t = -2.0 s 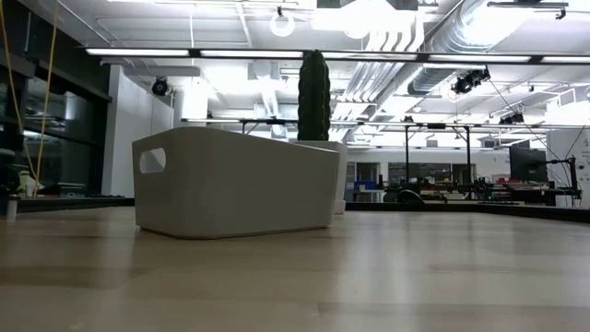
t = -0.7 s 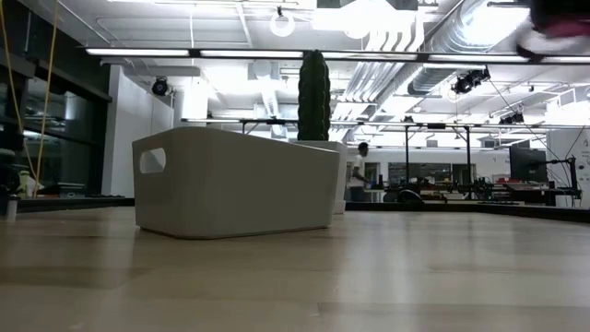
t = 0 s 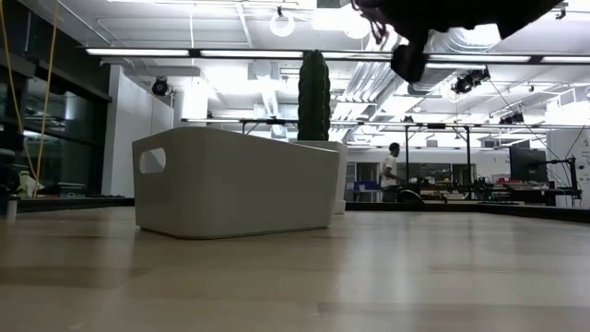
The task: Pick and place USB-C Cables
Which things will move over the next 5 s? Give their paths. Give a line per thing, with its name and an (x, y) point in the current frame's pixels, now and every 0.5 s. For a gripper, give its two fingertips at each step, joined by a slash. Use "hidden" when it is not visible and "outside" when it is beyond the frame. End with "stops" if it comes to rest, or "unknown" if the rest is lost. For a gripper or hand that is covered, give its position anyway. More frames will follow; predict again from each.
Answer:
coiled red USB-C cable: (380, 13) hidden hidden hidden hidden hidden hidden hidden hidden (236, 136) (226, 173)
robot's right gripper: (361, 10)/(361, 11) outside outside outside outside outside outside outside (250, 42)/(250, 42) (258, 151)/(258, 151) (275, 185)/(275, 185)

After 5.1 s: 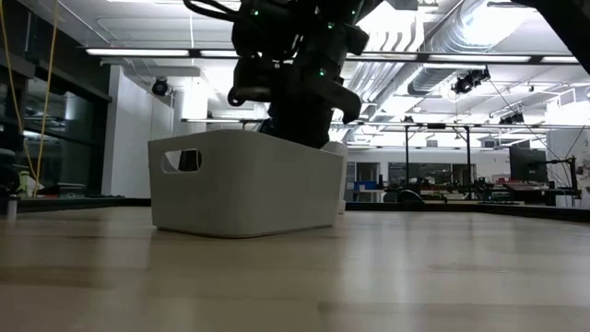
white plastic bin: (244, 184) (244, 184) (256, 184) (264, 184) stops
robot's right gripper: (275, 188)/(274, 188) (275, 187)/(272, 188) (277, 186)/(269, 188) (278, 186)/(268, 188) (279, 184)/(269, 187) (295, 90)/(287, 105) (359, 17)/(349, 40) outside outside outside outside

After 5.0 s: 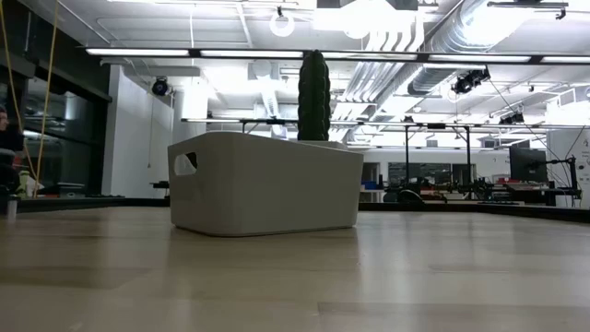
robot's left gripper: outside outside outside outside outside outside (161, 46)/(161, 46) (159, 81)/(159, 81) stops
robot's right gripper: outside outside outside outside outside outside outside outside outside (456, 44)/(456, 44) (453, 76)/(453, 76)

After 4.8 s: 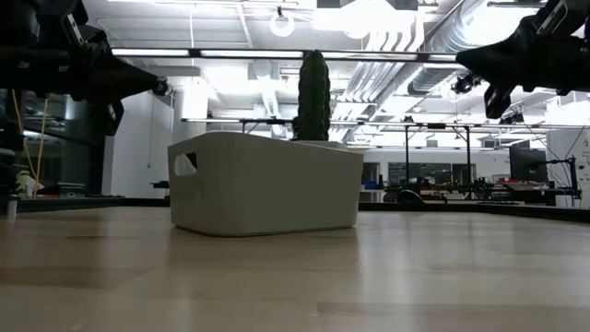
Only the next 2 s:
robot's right gripper: (454, 59)/(454, 59) (454, 85)/(454, 85) stops

